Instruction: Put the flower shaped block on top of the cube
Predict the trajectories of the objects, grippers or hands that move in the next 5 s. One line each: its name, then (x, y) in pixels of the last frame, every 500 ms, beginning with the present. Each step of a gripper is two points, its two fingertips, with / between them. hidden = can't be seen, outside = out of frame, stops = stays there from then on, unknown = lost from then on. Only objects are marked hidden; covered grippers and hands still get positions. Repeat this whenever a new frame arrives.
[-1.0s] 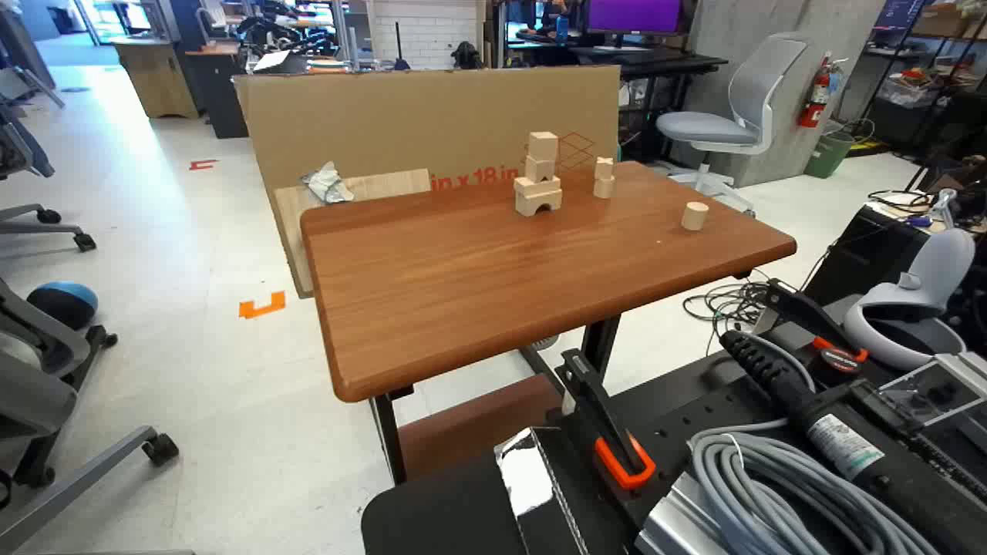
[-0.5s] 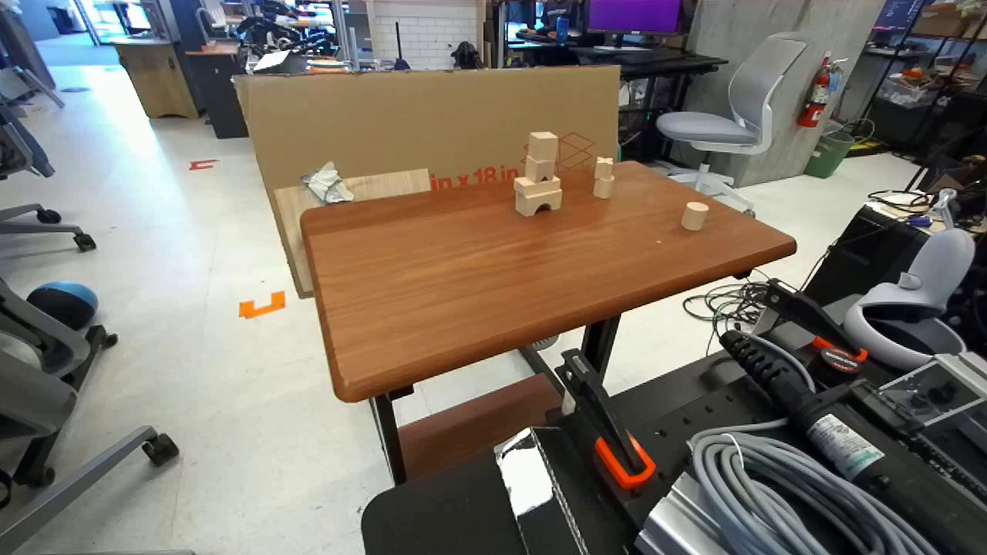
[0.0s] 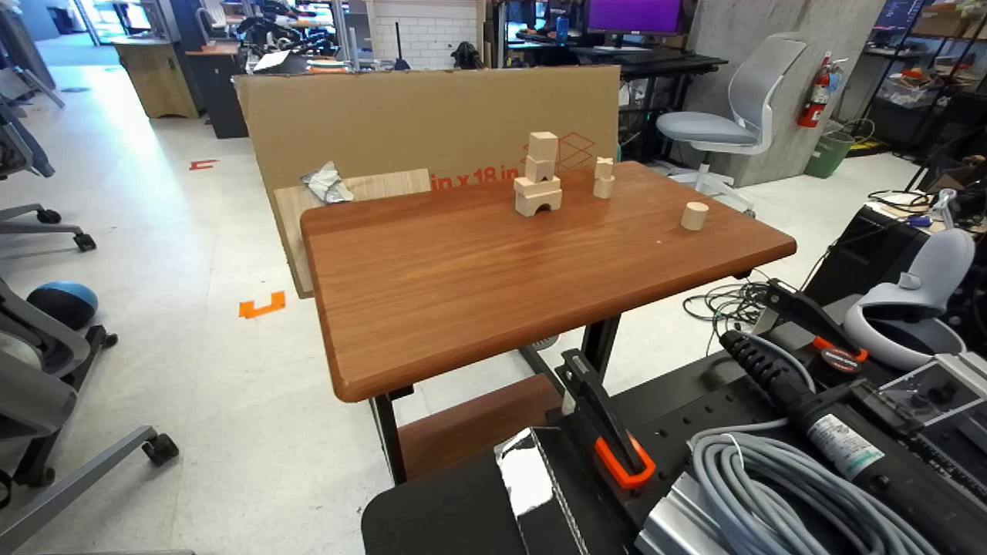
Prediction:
gripper: outside outside outside outside outside outside (777, 41)/(718, 40) (742, 64)/(685, 67) (697, 105)/(642, 106) (681, 123)/(625, 122) (663, 145)/(608, 145)

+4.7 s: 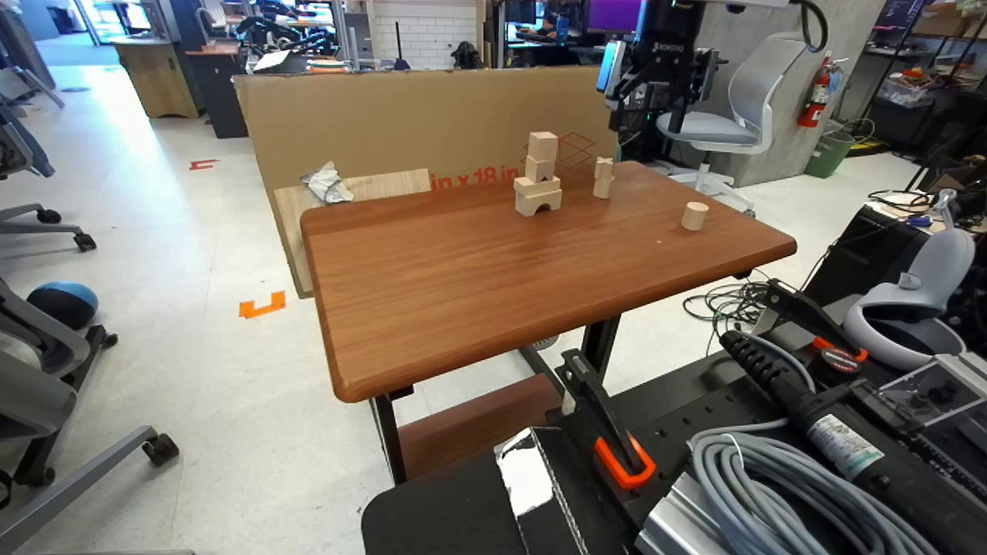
flower-shaped wooden block: (605, 166) (605, 166) (605, 166) (604, 164) (595, 127) (584, 92) (551, 93) (552, 114) (557, 115) (557, 119) (548, 122)
gripper: (672, 133)/(617, 133) (655, 151)/(601, 151) (634, 158)/(582, 158) (613, 170)/(589, 170) (608, 161)/(592, 161) (590, 92)/(572, 91) (557, 95)/(538, 94) (558, 120)/(539, 119) (565, 115)/(546, 116) (564, 121)/(546, 123) (552, 123)/(534, 124)

